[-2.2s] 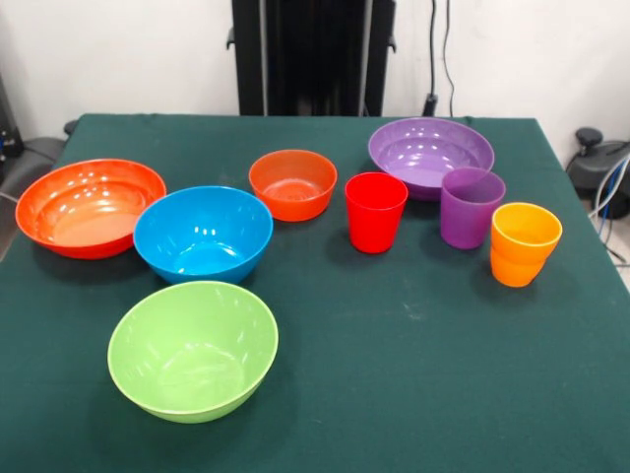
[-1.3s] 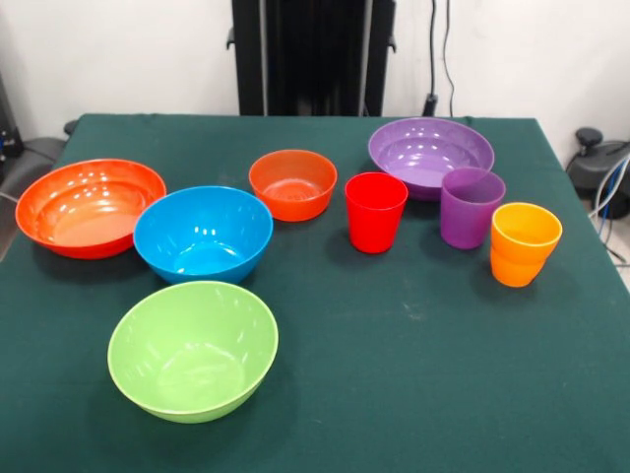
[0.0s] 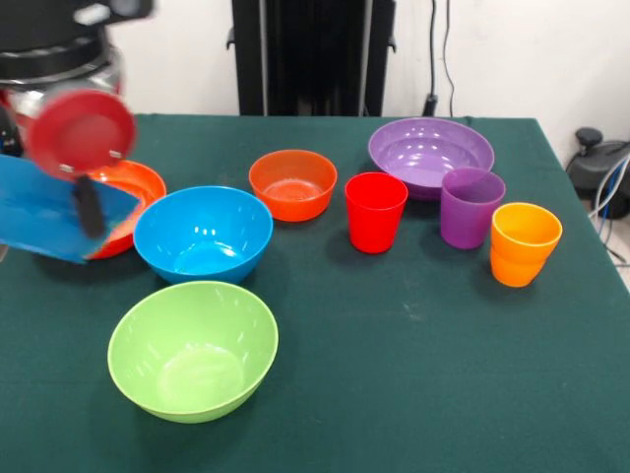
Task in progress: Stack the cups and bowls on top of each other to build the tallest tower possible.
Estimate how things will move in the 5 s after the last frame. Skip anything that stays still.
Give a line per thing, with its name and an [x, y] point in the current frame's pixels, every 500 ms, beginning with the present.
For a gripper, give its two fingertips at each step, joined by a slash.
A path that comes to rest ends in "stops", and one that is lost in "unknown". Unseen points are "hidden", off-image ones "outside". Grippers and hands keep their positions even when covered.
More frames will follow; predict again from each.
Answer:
small blue bowl: [51, 209] [145, 237] [203, 260] [191, 301] [140, 357] [176, 331] [184, 322] [206, 328] [231, 342] [220, 350] [185, 354]
gripper: [86, 227]/[86, 227] [189, 261]/[189, 261] [273, 274]/[273, 274] [225, 323]/[225, 323] [175, 375]/[175, 375] [206, 347]/[206, 347] [217, 334]/[217, 334] [236, 338]/[236, 338] [258, 355]/[258, 355] [261, 369]/[261, 369] [207, 373]/[207, 373]

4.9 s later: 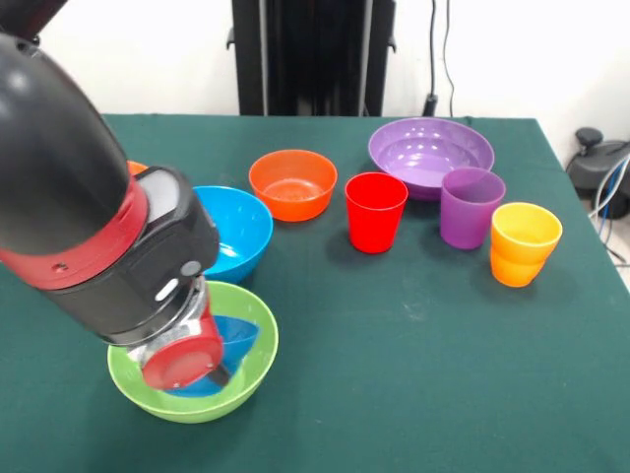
small blue bowl: [195, 355] [157, 352] [165, 357] [188, 365] [200, 369] [206, 371] [214, 372] [210, 372] [206, 372] [206, 374] [205, 380]
green bowl: [193, 352] [193, 352] [193, 352] [193, 354] [192, 357] [191, 360] stops
gripper: [222, 373]/[222, 373] [175, 370]/[175, 370] [185, 375]/[185, 375] [208, 386]/[208, 386] [220, 392]/[220, 392] [226, 393]/[226, 393] [236, 392]/[236, 392] [234, 396]/[227, 382] [237, 408]/[220, 368] [235, 408]/[218, 368] [215, 393]/[200, 353]

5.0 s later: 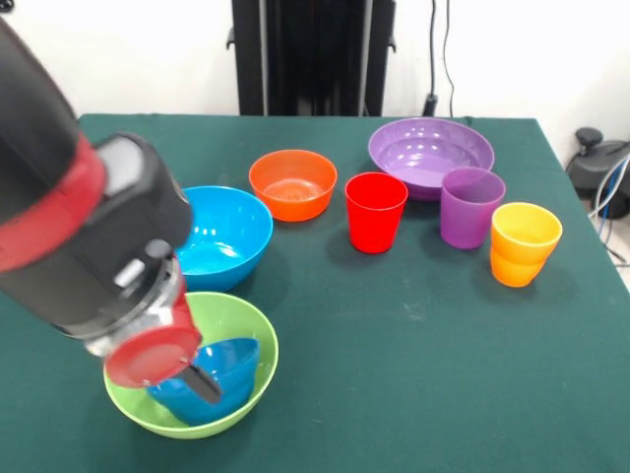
gripper: [214, 392]/[199, 352] [137, 376]/[132, 332] [77, 355]/[81, 311] [92, 372]/[94, 325] [128, 402]/[124, 354] [164, 405]/[157, 359] [254, 321]/[247, 278] [274, 273]/[267, 236] [201, 248]/[204, 216] [179, 225]/[180, 195] [235, 219]/[229, 189]

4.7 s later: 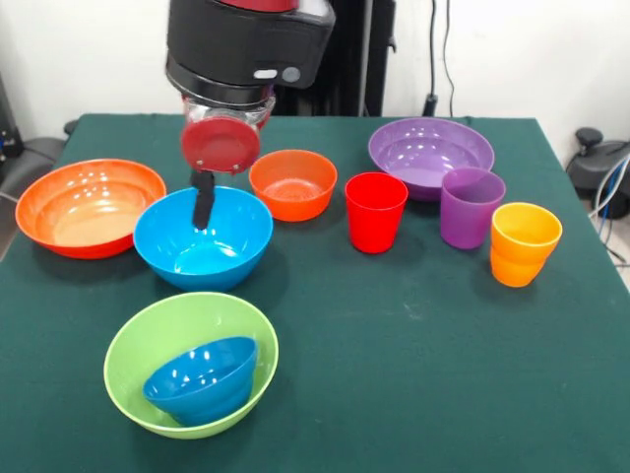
gripper: [191, 220]/[190, 190] [259, 223]/[251, 193] [274, 243]/[263, 215] [283, 256]/[270, 228] [296, 276]/[280, 249] [300, 287]/[283, 260] [289, 262]/[272, 238] [286, 239]/[269, 216] [283, 231]/[265, 208] [292, 239]/[272, 216] [294, 249]/[274, 227]

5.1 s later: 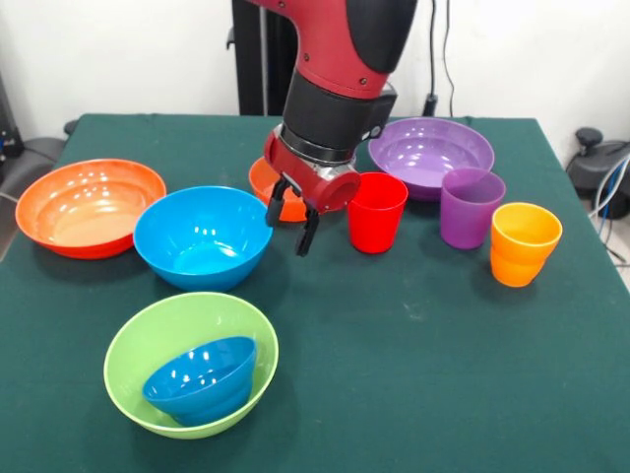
large blue bowl: [203, 237] [203, 237] [193, 238] [193, 235] [200, 232] [189, 207] [184, 199] [178, 186] [151, 168] [133, 177] [120, 215]
wide shallow orange bowl: [91, 208] [91, 208] [84, 207] [82, 206] [82, 206] [67, 204] [61, 205] stops
gripper: [296, 250]/[275, 228] [284, 236]/[263, 216] [261, 224]/[240, 205] [261, 230]/[238, 212] [267, 232]/[244, 214] [244, 221]/[244, 221] [238, 219]/[238, 219] [221, 210]/[221, 210] [187, 189]/[187, 189] [169, 197]/[169, 197] [148, 234]/[148, 234]

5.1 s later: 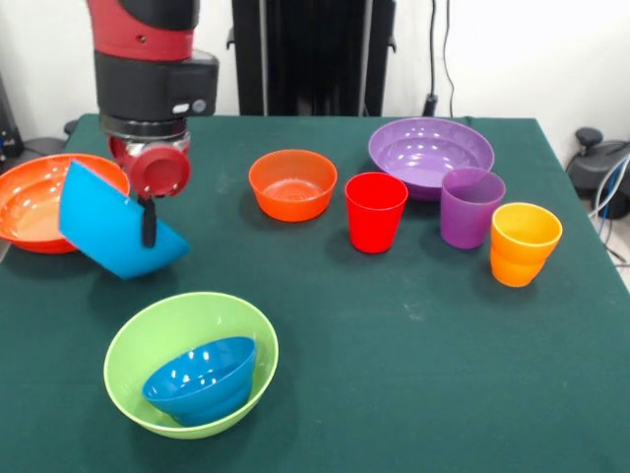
large blue bowl: [117, 223] [102, 253] [77, 265] [97, 268] [129, 285] [147, 326] [187, 351] [233, 359] [256, 357] [264, 342] [268, 301]
gripper: [145, 240]/[145, 240] [123, 266]/[123, 266] [84, 269]/[84, 269] [94, 263]/[94, 263] [122, 273]/[122, 273] [139, 319]/[139, 319] [187, 346]/[187, 346] [237, 350]/[237, 350] [258, 347]/[258, 347] [264, 339]/[264, 339] [275, 288]/[275, 288]

